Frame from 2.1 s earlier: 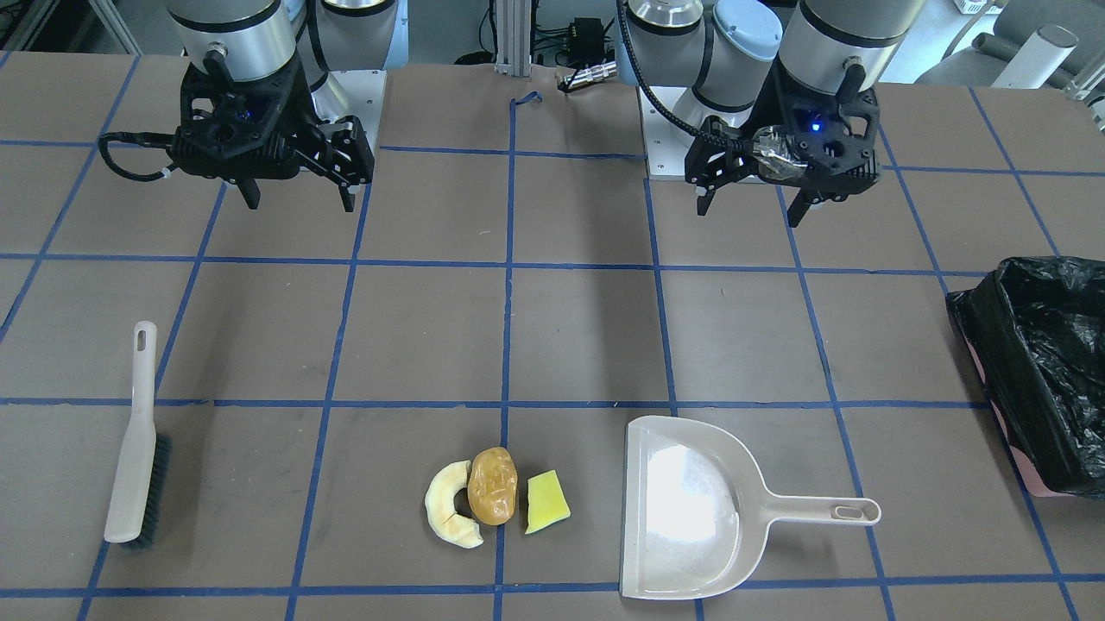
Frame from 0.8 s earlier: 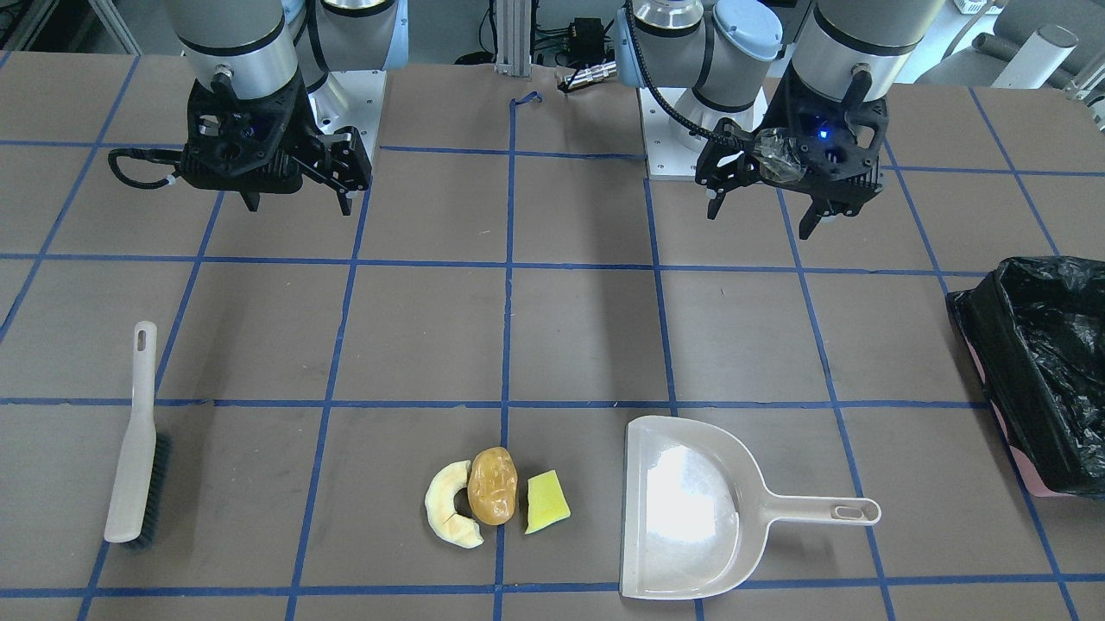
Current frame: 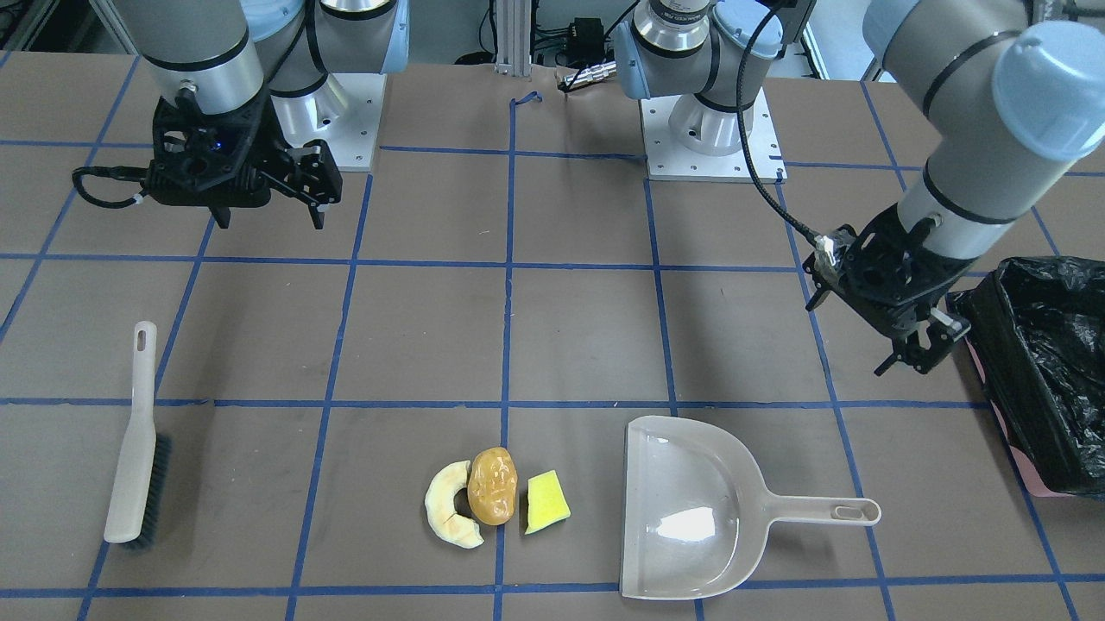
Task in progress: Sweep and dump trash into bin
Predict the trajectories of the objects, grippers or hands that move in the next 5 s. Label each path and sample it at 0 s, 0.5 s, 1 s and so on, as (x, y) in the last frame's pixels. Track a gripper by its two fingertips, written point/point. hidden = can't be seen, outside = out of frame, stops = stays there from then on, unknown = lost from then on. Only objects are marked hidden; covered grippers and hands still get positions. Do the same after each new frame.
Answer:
white hand brush: (135, 447) (135, 447) (135, 447) (135, 447) (135, 447) (138, 446) (143, 446) (148, 445) (189, 449) (239, 453) (291, 455)
robot's left gripper: (871, 378)/(812, 319) (849, 466)/(820, 399) (843, 518)/(823, 447) (840, 539)/(821, 468) (832, 542)/(814, 472) (831, 543)/(812, 474) (838, 541)/(819, 477) (832, 534)/(820, 491) (827, 532)/(817, 493) stops
robot's right gripper: (309, 226)/(222, 225) (219, 252)/(130, 256) (155, 309)/(68, 317) (162, 360)/(83, 372) (175, 366)/(101, 379) (169, 363)/(99, 376) (160, 368)/(120, 376) (155, 371)/(135, 375) (161, 373)/(140, 376) (240, 379)/(220, 380) (339, 370)/(319, 371)

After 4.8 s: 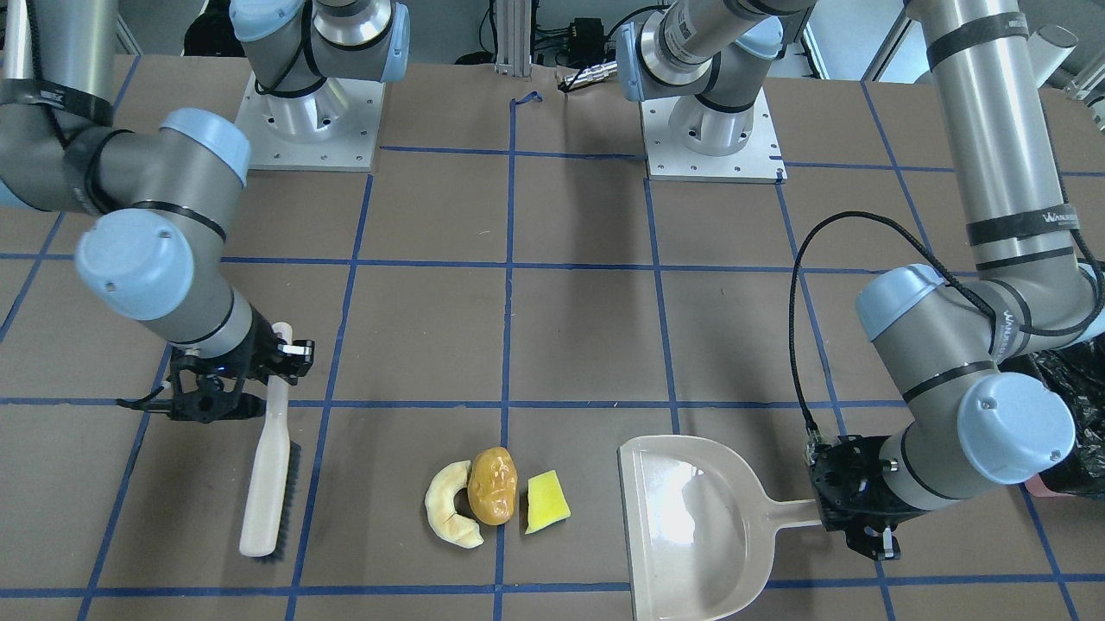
white hand brush: (271, 455) (329, 453) (387, 450) (442, 451) (488, 459) (556, 446) (624, 434) (651, 427) (625, 428) (519, 442) (414, 456)
pale curved food piece: (449, 505) (454, 507) (459, 508) (472, 510) (515, 515) (581, 512) (647, 508) (676, 505) (683, 502) (688, 502) (693, 502)
brown potato: (492, 485) (493, 485) (495, 485) (503, 485) (537, 484) (603, 481) (668, 477) (700, 482) (712, 488) (720, 488) (729, 488)
yellow sponge wedge: (546, 502) (546, 502) (546, 502) (552, 501) (582, 499) (645, 502) (707, 506) (730, 520) (735, 535) (745, 536) (754, 536)
robot's right gripper: (307, 375)/(286, 376) (390, 361)/(371, 361) (444, 365)/(425, 364) (457, 376)/(438, 375) (503, 383)/(484, 381) (567, 381)/(549, 379) (642, 370)/(625, 367) (688, 356)/(670, 353) (666, 353)/(648, 349) (566, 358)/(547, 355) (422, 360)/(401, 358)

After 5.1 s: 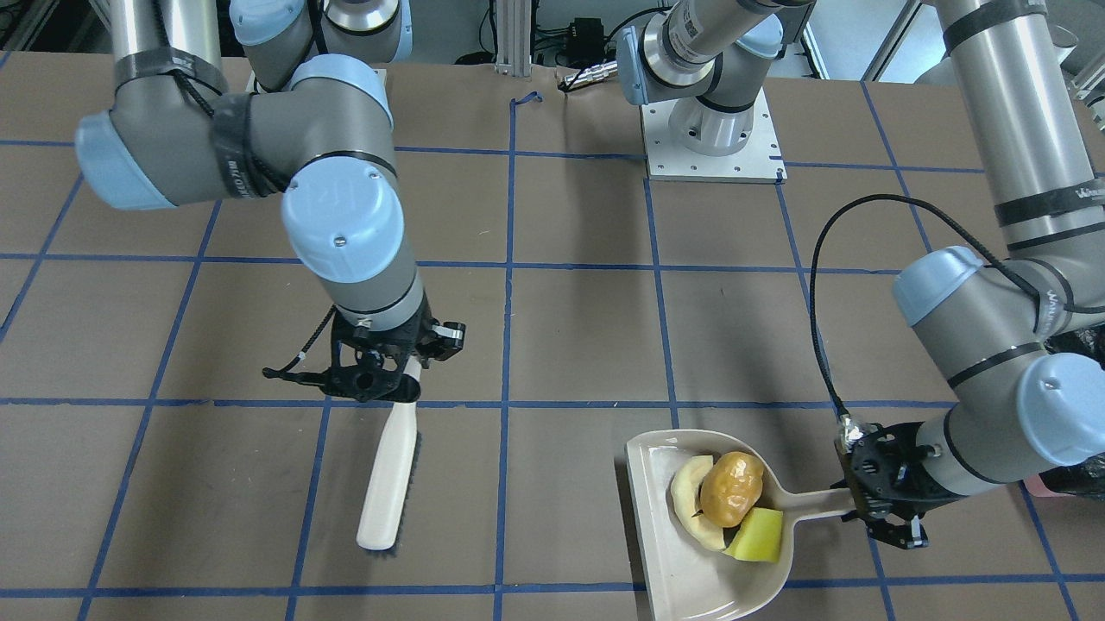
white hand brush: (392, 459) (235, 467) (184, 467) (145, 467) (134, 465) (136, 462) (138, 459) (137, 455) stops
white dustpan: (727, 521) (850, 468) (959, 398) (1065, 326) hidden hidden hidden hidden hidden hidden (1098, 343)
pale curved food piece: (694, 502) (811, 449) (933, 378) (1055, 305) hidden hidden hidden hidden hidden hidden hidden
brown potato: (730, 488) (857, 433) hidden hidden hidden hidden hidden hidden hidden (1071, 367) (1072, 367)
yellow sponge wedge: (756, 536) (880, 483) hidden hidden hidden hidden hidden hidden hidden (1098, 371) hidden
robot's left gripper: (858, 513)/(849, 487) (966, 471)/(955, 445) outside outside outside outside outside outside outside outside outside
robot's right gripper: (399, 362)/(378, 360) (268, 381)/(246, 381) (219, 397)/(198, 397) (174, 393)/(152, 392) (160, 386)/(139, 386) (164, 382)/(144, 382) (174, 382)/(134, 382) (176, 382)/(113, 380) (150, 379)/(72, 376) (138, 370)/(55, 366) (139, 359)/(53, 354)

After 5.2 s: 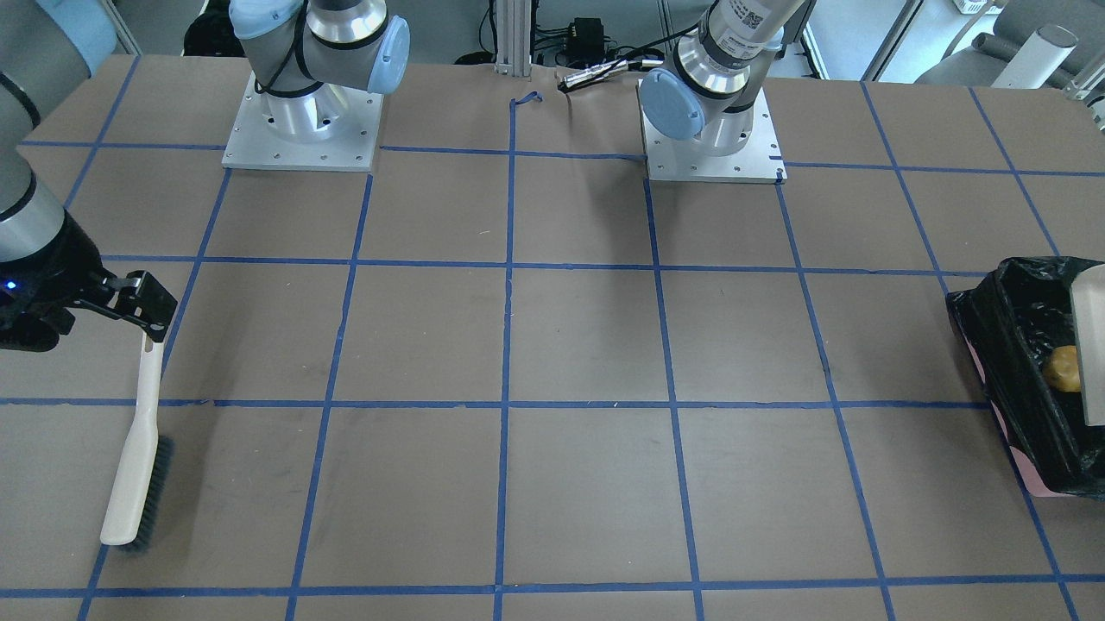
white dustpan: (1098, 343) (1064, 361) (1022, 382) (871, 446) (793, 476) (750, 490) (734, 493) (726, 496) (717, 499) stops
robot's left gripper: outside outside outside (1021, 440)/(1008, 411) (899, 480)/(888, 452) (864, 497)/(857, 470) (849, 502)/(843, 475) (840, 500)/(835, 474) (832, 506)/(827, 480) (823, 509)/(817, 482) (829, 523)/(817, 466)
robot's right gripper: (161, 334)/(74, 326) (246, 262)/(154, 256) (303, 238)/(212, 237) (313, 234)/(224, 234) (314, 224)/(226, 224) (313, 211)/(223, 210) stops

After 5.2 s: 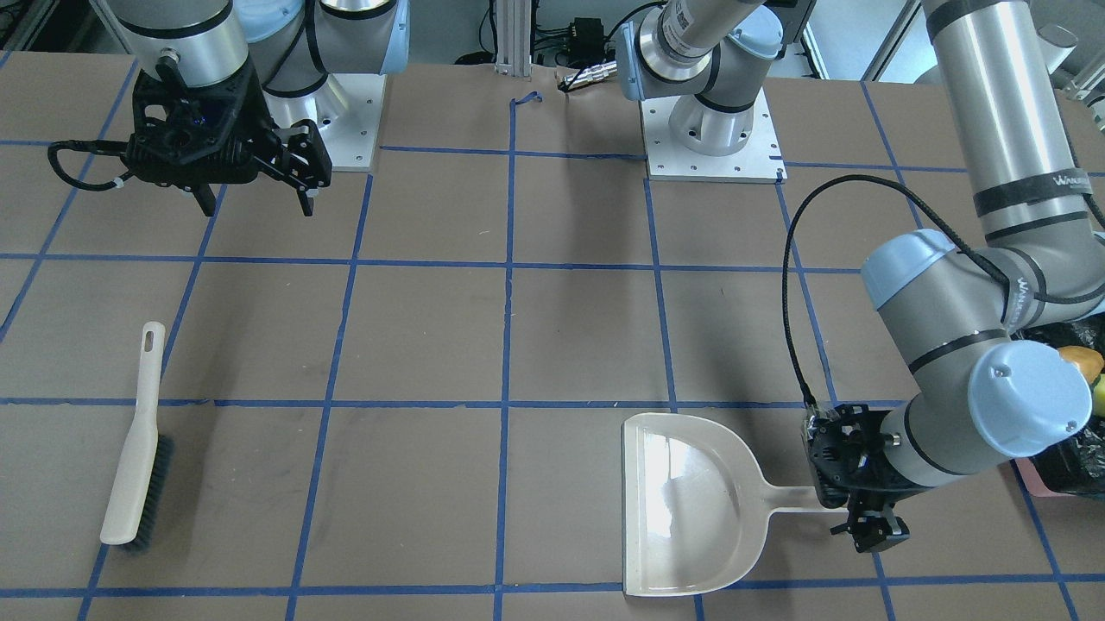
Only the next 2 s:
robot's left gripper: (831, 529)/(810, 455) (794, 490)/(755, 417) (811, 414)/(751, 348) (832, 320)/(752, 271) (826, 238)/(739, 212)

